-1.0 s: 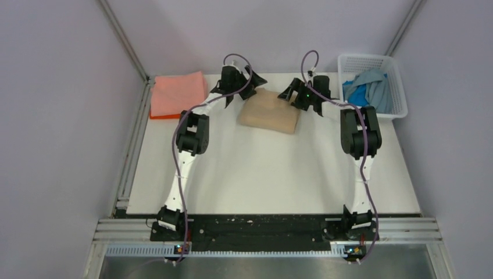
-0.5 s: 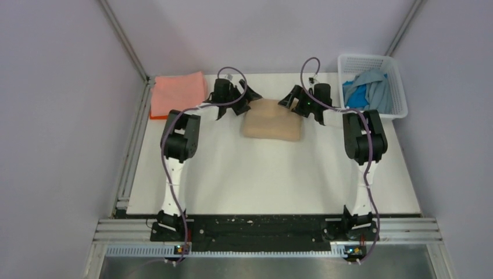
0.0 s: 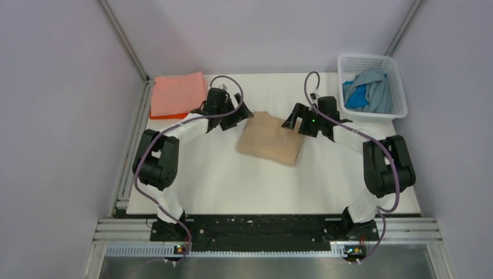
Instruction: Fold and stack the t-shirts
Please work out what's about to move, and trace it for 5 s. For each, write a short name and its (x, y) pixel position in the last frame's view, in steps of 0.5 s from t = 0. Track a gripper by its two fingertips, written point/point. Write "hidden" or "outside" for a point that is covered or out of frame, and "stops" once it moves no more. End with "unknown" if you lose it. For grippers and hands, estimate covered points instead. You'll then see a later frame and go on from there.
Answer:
folded tan t-shirt: (271, 138) (269, 139) (268, 140) (267, 142) (267, 143) (264, 137) (242, 110) (212, 86) (193, 75) (187, 78) (180, 87)
robot's left gripper: (237, 124)/(253, 115) (253, 145)/(269, 139) (245, 153)/(262, 148) (228, 146)/(247, 140) (238, 145)/(255, 142) (250, 138)/(251, 138) (222, 105)/(224, 106) (195, 74)/(196, 74) (186, 60)/(188, 60) (177, 70)/(179, 70) (157, 84)/(171, 82)
robot's right gripper: (282, 126)/(297, 131) (270, 155)/(283, 158) (279, 159)/(294, 162) (307, 139)/(326, 144) (312, 145)/(333, 150) (313, 145)/(335, 150) (313, 145)/(335, 150) (314, 146)/(336, 151) stops

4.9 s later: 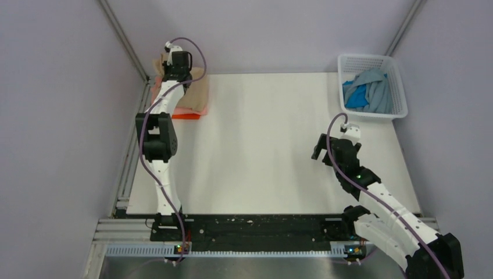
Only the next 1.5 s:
robot's left gripper: (166, 81)/(168, 81) (161, 86)/(180, 81) (185, 93)/(206, 85) (190, 152)/(210, 146)

